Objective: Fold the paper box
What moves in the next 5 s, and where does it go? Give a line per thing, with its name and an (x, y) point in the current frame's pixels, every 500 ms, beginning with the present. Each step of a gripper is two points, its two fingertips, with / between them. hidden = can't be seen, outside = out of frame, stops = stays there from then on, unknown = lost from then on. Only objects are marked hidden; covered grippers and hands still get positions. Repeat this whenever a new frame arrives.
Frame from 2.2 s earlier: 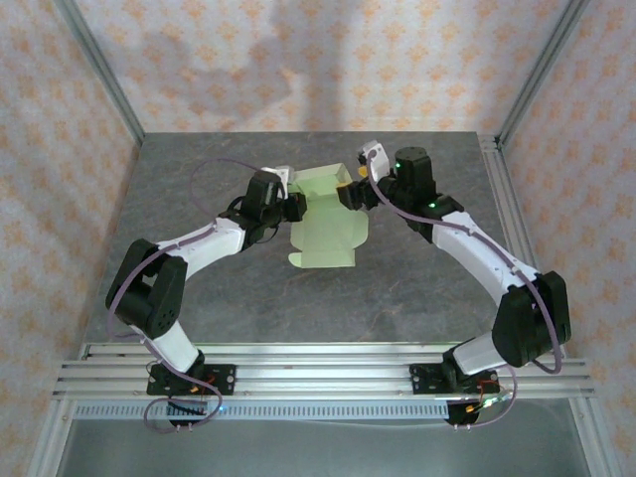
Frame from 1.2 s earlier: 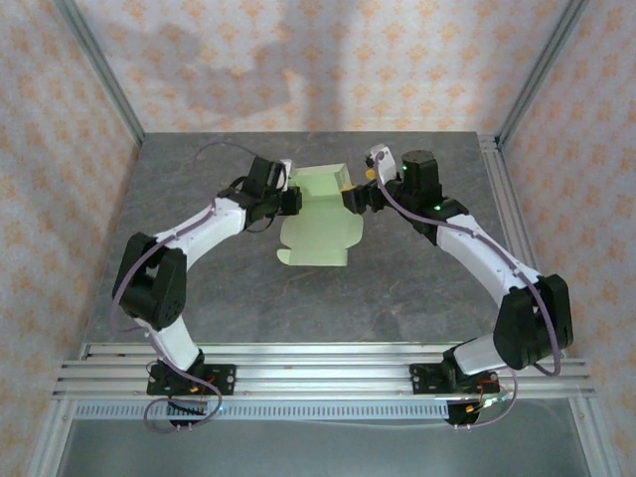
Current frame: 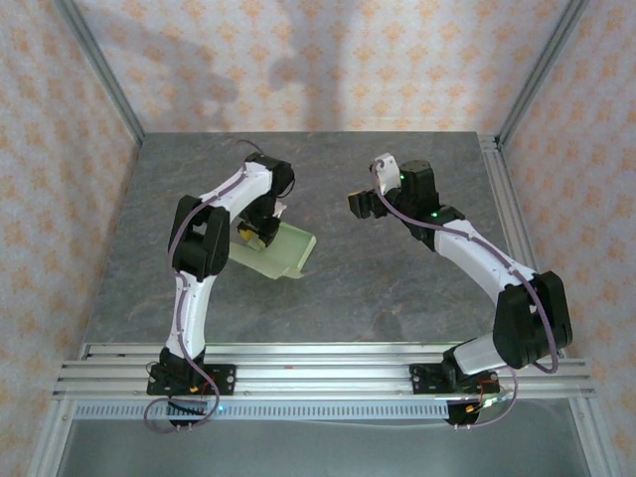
light green paper box: (272, 249) (275, 246) (283, 238) (297, 222) (315, 209) (323, 206) (318, 204) stops
robot's left gripper: (249, 239)/(260, 246) (246, 217)/(272, 228) (195, 194)/(236, 195) (174, 210)/(216, 204) (196, 206)/(236, 203) (215, 203)/(252, 200) (218, 209)/(255, 206) (218, 209)/(255, 207) (217, 215)/(254, 212) stops
robot's right gripper: (352, 196)/(377, 183) (335, 199)/(357, 186) (288, 219)/(309, 203) (289, 210)/(313, 197) (349, 212)/(376, 207) (353, 187)/(370, 184) (341, 191)/(349, 188) (338, 199)/(340, 199) (338, 213)/(344, 212) (338, 208)/(344, 207) (340, 215)/(343, 215)

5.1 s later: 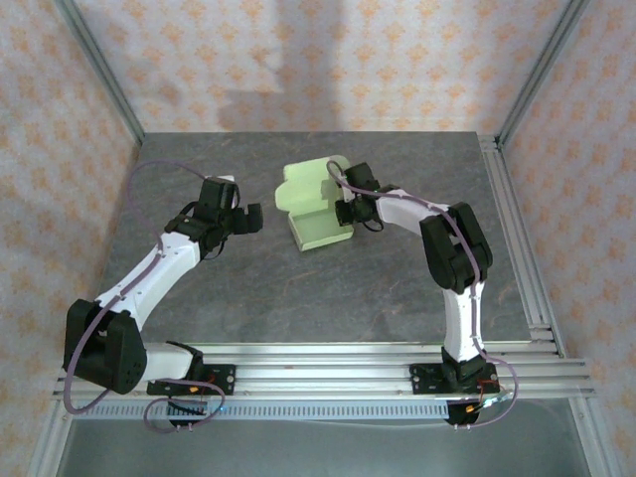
light green paper box: (316, 203) (319, 181) (313, 183) (305, 187) (298, 192) (310, 199) (322, 206) (333, 215) (334, 216) (333, 212) (333, 210)
robot's left gripper: (217, 216)/(254, 213) (226, 231)/(250, 214) (289, 207)/(304, 199) (294, 208)/(306, 200) (290, 208)/(303, 200) (284, 209)/(298, 200) (252, 215)/(270, 203) (234, 211)/(258, 202) (233, 214)/(258, 205) (232, 214)/(261, 206) (242, 191)/(272, 191)
robot's right gripper: (341, 215)/(343, 214) (335, 191)/(338, 191) (317, 182)/(319, 181) (310, 185)/(311, 184) (306, 182)/(307, 181) (317, 184)/(318, 184) (336, 196)/(337, 196) (358, 224)/(359, 224) (358, 225)/(359, 225) (347, 222)/(365, 221) (352, 212)/(375, 205)

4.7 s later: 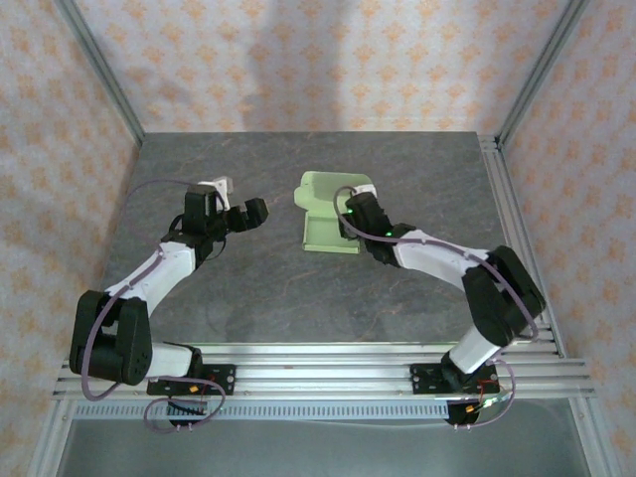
robot's left gripper: (235, 213)/(263, 206) (248, 188)/(278, 192) (246, 199)/(276, 204) (245, 204)/(275, 210) (246, 206)/(276, 211) (246, 206)/(276, 212) (263, 194)/(290, 204) (293, 181)/(307, 194) (296, 194)/(302, 200) (297, 199)/(297, 200) (297, 196)/(297, 196)
robot's right gripper: (347, 218)/(368, 216) (358, 207)/(379, 194) (368, 188)/(380, 174) (366, 189)/(370, 183) (366, 194)/(369, 190) (367, 194)/(367, 194) (365, 198)/(365, 198) (362, 202)/(362, 202) (362, 201)/(362, 201) (361, 200)/(362, 199) (360, 194)/(360, 194)

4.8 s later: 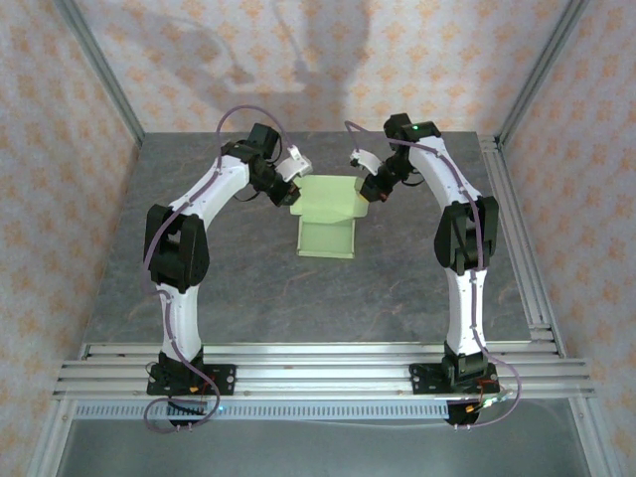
robot's left gripper: (297, 199)/(297, 199) (297, 190)/(297, 190) (304, 184)/(304, 184) (307, 187)/(307, 187) (307, 188)/(308, 188) (306, 194)/(306, 194) (307, 200)/(307, 200) (304, 208)/(304, 208) (301, 220)/(301, 220) (301, 220)/(301, 220) (295, 222)/(310, 222)
robot's right gripper: (361, 199)/(361, 199) (357, 189)/(357, 189) (360, 183)/(360, 183) (360, 190)/(360, 190) (358, 195)/(358, 195) (356, 202)/(356, 202) (357, 207)/(357, 207) (354, 213)/(354, 213) (344, 223)/(356, 222) (342, 208)/(374, 204) (344, 186)/(377, 189)

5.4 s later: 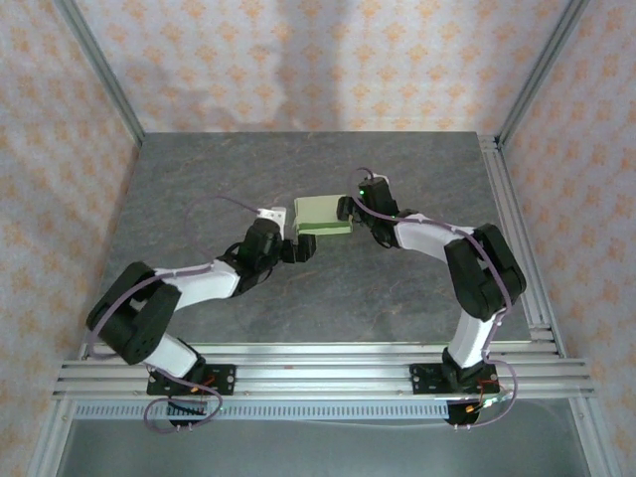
light green paper box: (323, 215) (324, 216) (324, 215) (324, 215) (316, 209) (312, 206) (314, 207) (318, 201) (322, 194) (325, 188) (323, 188)
robot's left gripper: (280, 234)/(311, 237) (279, 202)/(298, 197) (293, 221)/(301, 219) (294, 220)/(297, 219) (289, 221)/(289, 220) (288, 221)/(289, 221) (289, 220)/(289, 220) (289, 220)/(289, 220) (276, 221)/(294, 217) (279, 209)/(310, 230) (287, 207)/(309, 229)
robot's right gripper: (345, 206)/(376, 210) (344, 211)/(364, 214) (346, 214)/(361, 216) (349, 203)/(366, 211) (341, 200)/(357, 210) (334, 195)/(346, 205) (332, 187)/(345, 198) (325, 197)/(335, 203) (330, 198)/(337, 203) (340, 181)/(346, 186) (340, 186)/(345, 192)

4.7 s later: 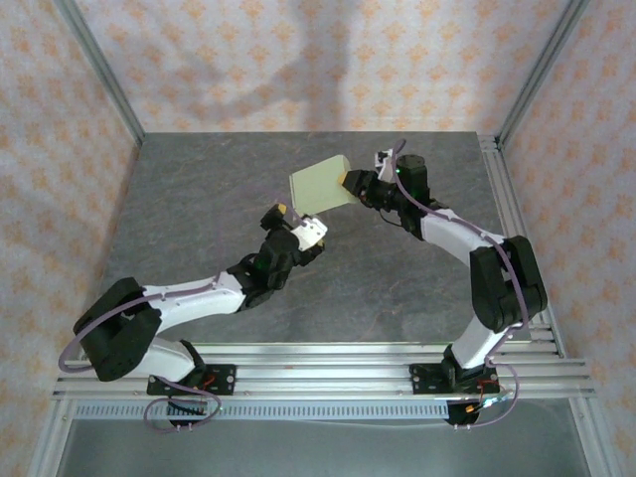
light green paper box: (323, 186) (322, 190) (322, 192) (324, 193) (324, 203) (323, 224) (326, 242) stops
robot's left gripper: (286, 208)/(314, 232) (286, 203)/(305, 223) (292, 204)/(303, 215) (297, 208)/(303, 214) (294, 217)/(301, 224) (297, 237)/(303, 246) (299, 251)/(303, 259) (296, 256)/(301, 264) (297, 256)/(301, 264) (299, 254)/(303, 262) (301, 252)/(306, 260)
robot's right gripper: (340, 181)/(346, 186) (341, 186)/(346, 192) (343, 188)/(347, 195) (342, 185)/(349, 195) (350, 182)/(366, 195) (363, 186)/(386, 191) (356, 217)/(377, 203) (344, 223)/(351, 215) (346, 220)/(346, 220) stops

